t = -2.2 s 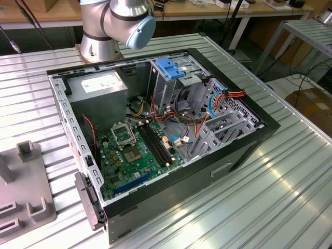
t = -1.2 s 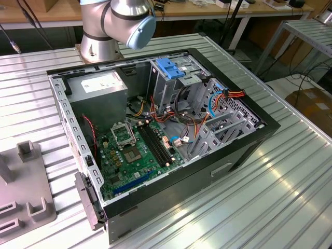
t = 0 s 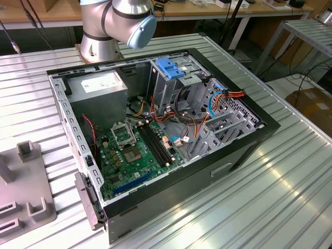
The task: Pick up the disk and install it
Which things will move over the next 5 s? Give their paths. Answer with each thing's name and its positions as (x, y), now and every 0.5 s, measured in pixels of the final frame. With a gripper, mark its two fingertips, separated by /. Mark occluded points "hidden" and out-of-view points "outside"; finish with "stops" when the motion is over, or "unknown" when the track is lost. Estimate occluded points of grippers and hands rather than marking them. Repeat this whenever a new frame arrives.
hard disk in blue caddy: hidden hidden (1, 82) (3, 74) (4, 65) (6, 55) (8, 50) (11, 47) (14, 45) (19, 43) (25, 42)

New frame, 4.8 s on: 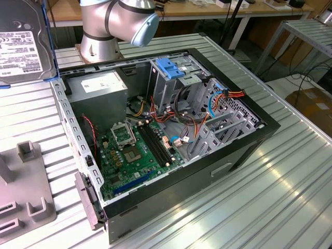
hard disk in blue caddy: (22, 43) (29, 42) (35, 43) (39, 45) (46, 44) (53, 44) (61, 44) (68, 44) (75, 44) (84, 43) (92, 43)
gripper: outside outside (1, 17)/(3, 27) (6, 19)/(9, 30) (19, 20)/(22, 30) (29, 20)/(32, 29) (38, 20)/(42, 29) (48, 20)/(51, 29) (56, 20)/(60, 29) (64, 20)/(69, 29) (72, 20)/(77, 29)

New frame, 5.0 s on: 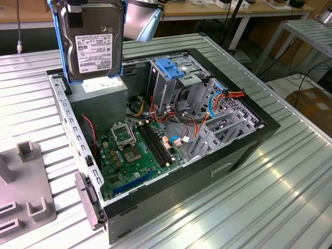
hard disk in blue caddy: (92, 43) (98, 43) (103, 43) (105, 43) (107, 43) (109, 44) (110, 44) (111, 45) (112, 46) (113, 47) (114, 49)
gripper: (72, 20)/(77, 29) (81, 20)/(85, 28) (87, 21)/(92, 29) (90, 21)/(95, 30) (91, 21)/(96, 30) (91, 21)/(96, 30) (91, 21)/(96, 30) (92, 23)/(98, 32) (93, 24)/(98, 33) (95, 26)/(100, 35) (96, 29)/(102, 38)

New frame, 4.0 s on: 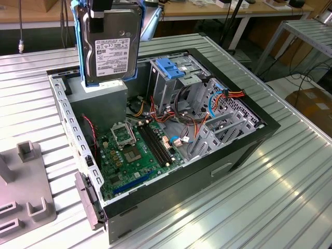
hard disk in blue caddy: (112, 46) (113, 47) (114, 49) (116, 51) (117, 53) (119, 54) (120, 56) (122, 57) (125, 58) (127, 58) (133, 57)
gripper: (93, 24)/(98, 33) (95, 26)/(100, 35) (96, 29)/(102, 38) (98, 30)/(103, 39) (99, 32)/(105, 41) (100, 33)/(106, 43) (101, 35)/(107, 44) (103, 36)/(109, 45) (106, 36)/(112, 46) (109, 36)/(115, 45) (115, 36)/(121, 45)

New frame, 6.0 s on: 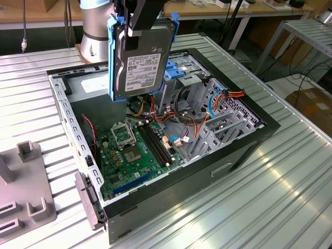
hard disk in blue caddy: (143, 61) (146, 64) (150, 67) (153, 70) (155, 72) (159, 74) (164, 75) (174, 74) (184, 73) (188, 74) (189, 74)
gripper: (126, 40)/(132, 49) (129, 43)/(136, 53) (132, 46)/(140, 56) (136, 49)/(143, 59) (139, 51)/(146, 61) (141, 54)/(149, 64) (149, 54)/(157, 65) (162, 54)/(170, 64) (169, 54)/(178, 63) (175, 54)/(184, 64) (177, 56)/(186, 65)

